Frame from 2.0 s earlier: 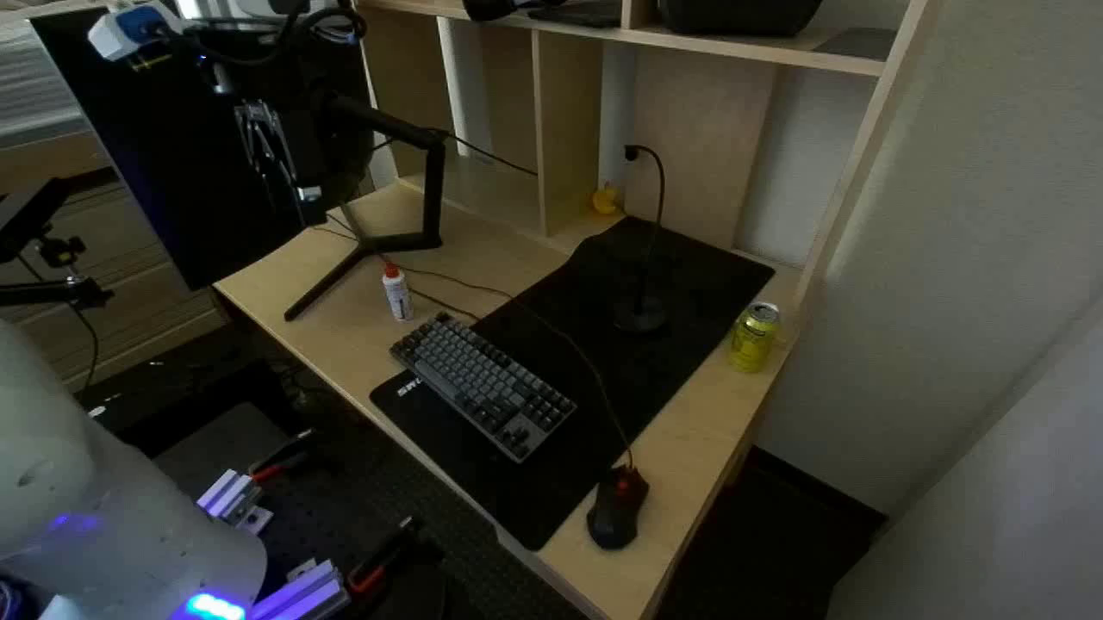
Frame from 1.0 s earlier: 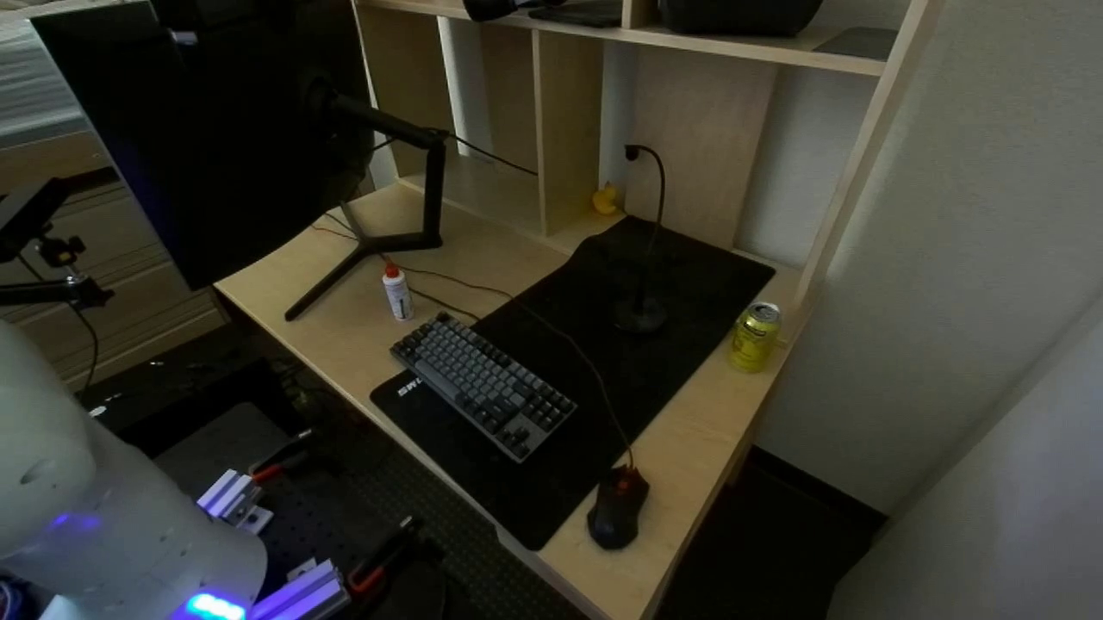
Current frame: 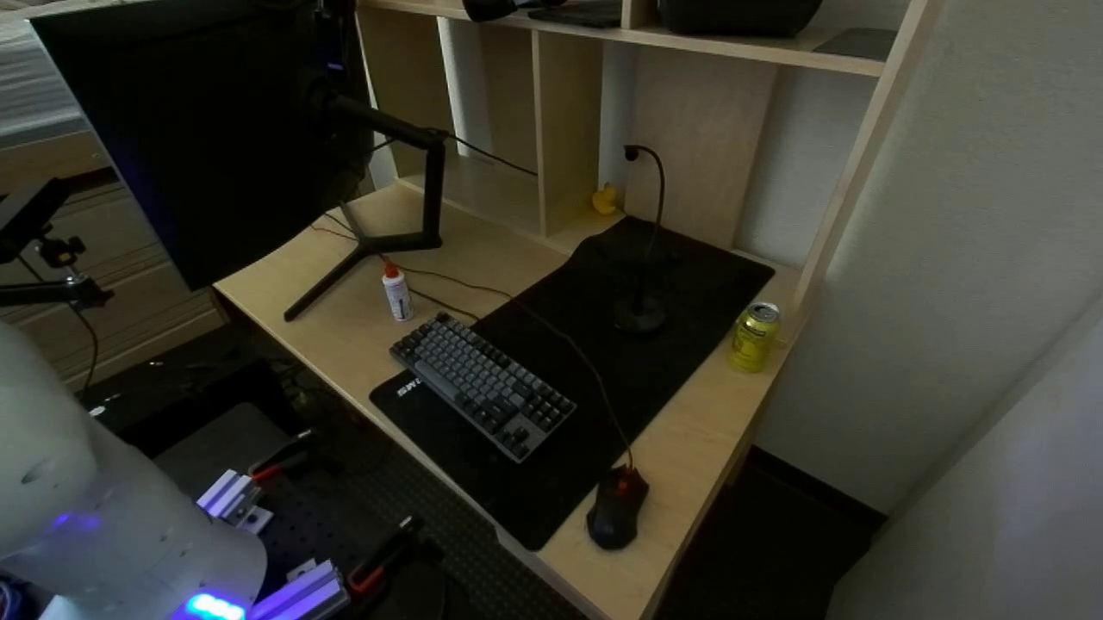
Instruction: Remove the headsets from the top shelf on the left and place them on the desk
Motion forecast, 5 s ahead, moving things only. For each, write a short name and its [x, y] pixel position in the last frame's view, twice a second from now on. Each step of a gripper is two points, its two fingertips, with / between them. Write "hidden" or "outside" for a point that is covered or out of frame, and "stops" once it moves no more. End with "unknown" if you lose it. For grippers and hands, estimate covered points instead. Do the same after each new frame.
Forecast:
gripper: [345, 77]/[351, 36] [353, 73]/[364, 33] [366, 44]/[389, 7] [417, 38]/outside [449, 18]/outside [464, 0]/outside outside outside outside [484, 21]/outside [485, 30]/[500, 1]

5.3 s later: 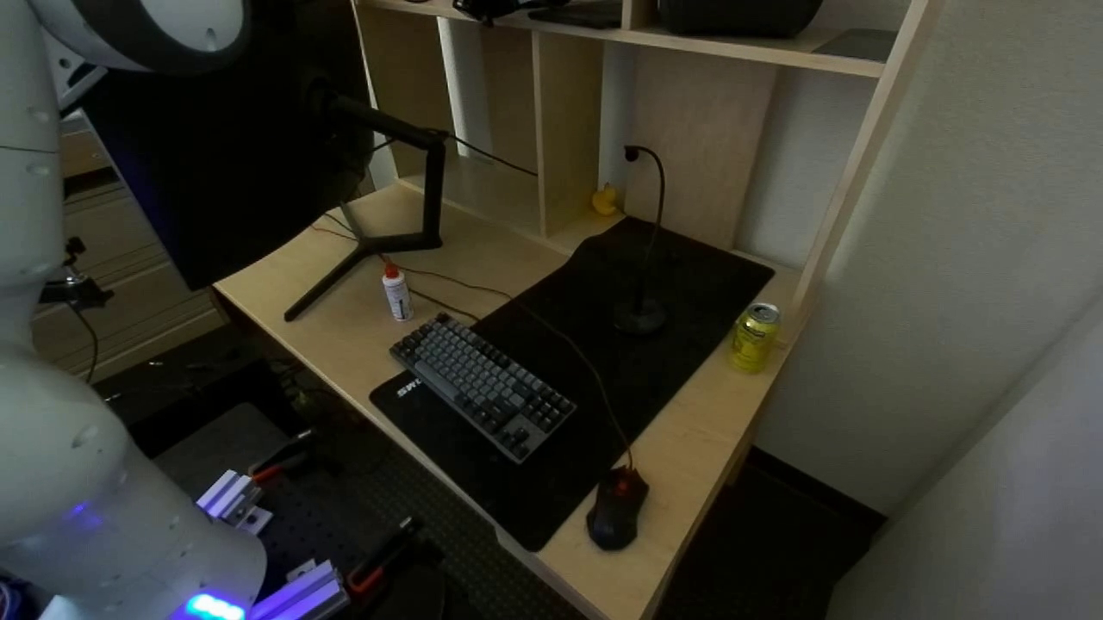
black and silver headset: [505, 2] [497, 1] [488, 1] [473, 8] [448, 28] [436, 41] [439, 47] [443, 54] [461, 72] [492, 101] [512, 131]
gripper: [490, 22]/[498, 6] [493, 19]/[497, 10] [444, 10]/[450, 4] [412, 17]/[420, 13] [361, 21]/[373, 23] [330, 12]/[344, 17] outside/[338, 6] [337, 5]/[351, 12] [426, 53]/[438, 59] [444, 69]/[455, 75] [460, 85]/[471, 92]

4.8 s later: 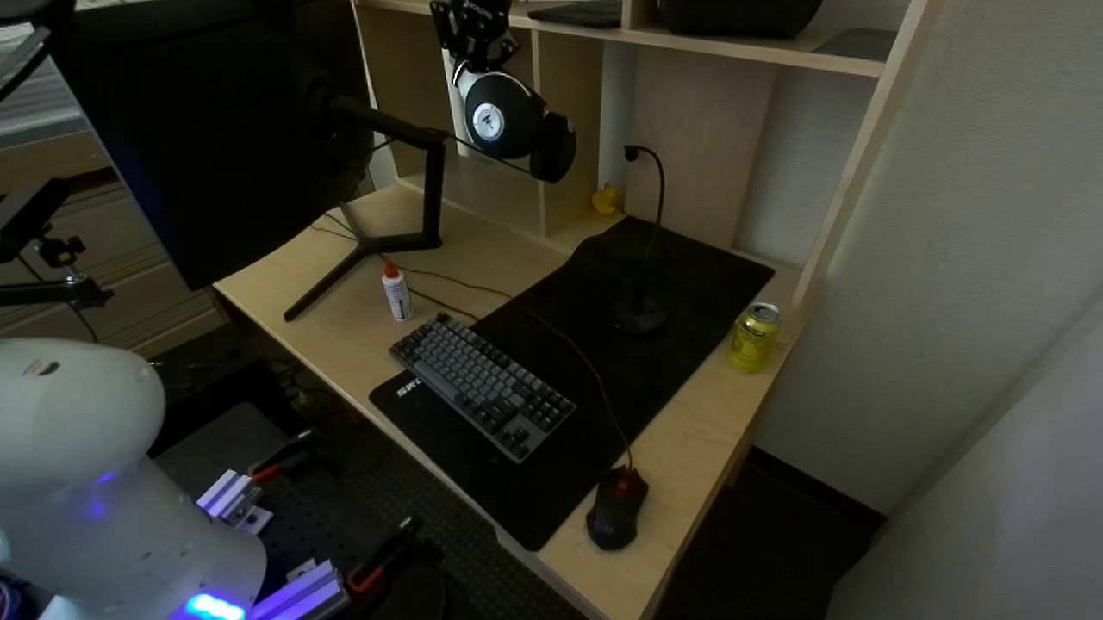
black and silver headset: [510, 119] [516, 148] [522, 178] [527, 205] [529, 211] [530, 214] [521, 232] [523, 246] [531, 252] [531, 261] [529, 270]
gripper: [459, 84]/[471, 90] [449, 77]/[461, 84] [463, 140]/[472, 146] [489, 171]/[497, 176] [490, 175]/[498, 181] [494, 178]/[502, 184] [480, 192]/[488, 199] [486, 217]/[494, 223] [500, 222]/[507, 227] [489, 226]/[496, 232] [502, 235]/[508, 241]

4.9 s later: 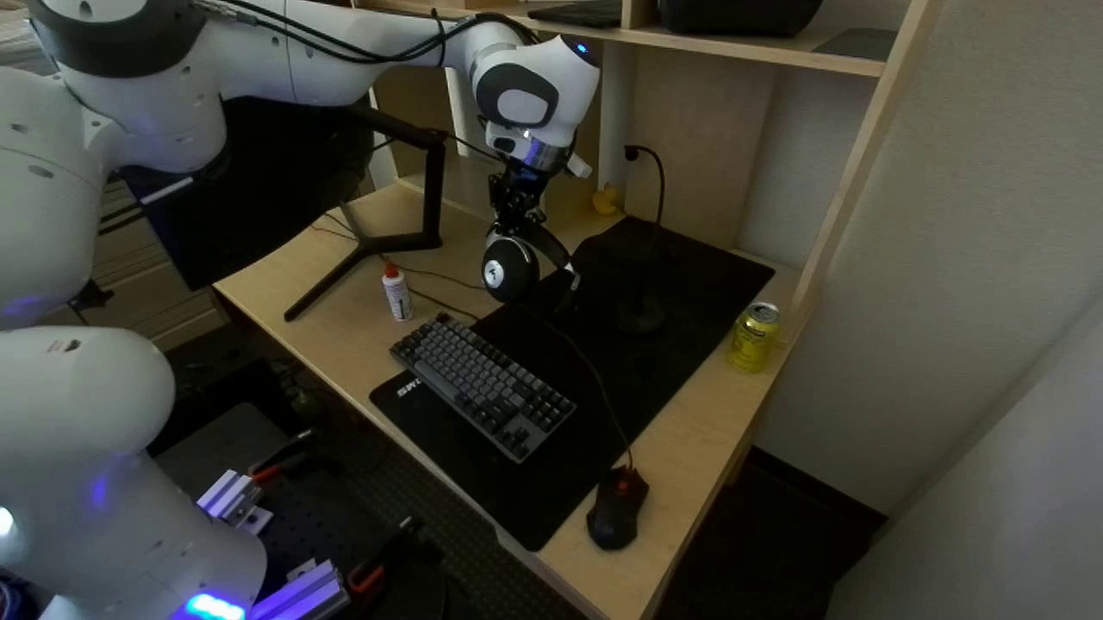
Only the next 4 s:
black and silver headset: [529, 269] [529, 273] [526, 281] [533, 282] [540, 283] [549, 294] [560, 324] [565, 336] [569, 336]
gripper: [499, 233]/[506, 239] [499, 238]/[506, 245] [499, 245]/[506, 251] [498, 249]/[504, 255] [510, 257]/[516, 264] [535, 254]/[541, 261] [541, 284]/[546, 291] [545, 296]/[551, 302] [551, 293]/[562, 305]

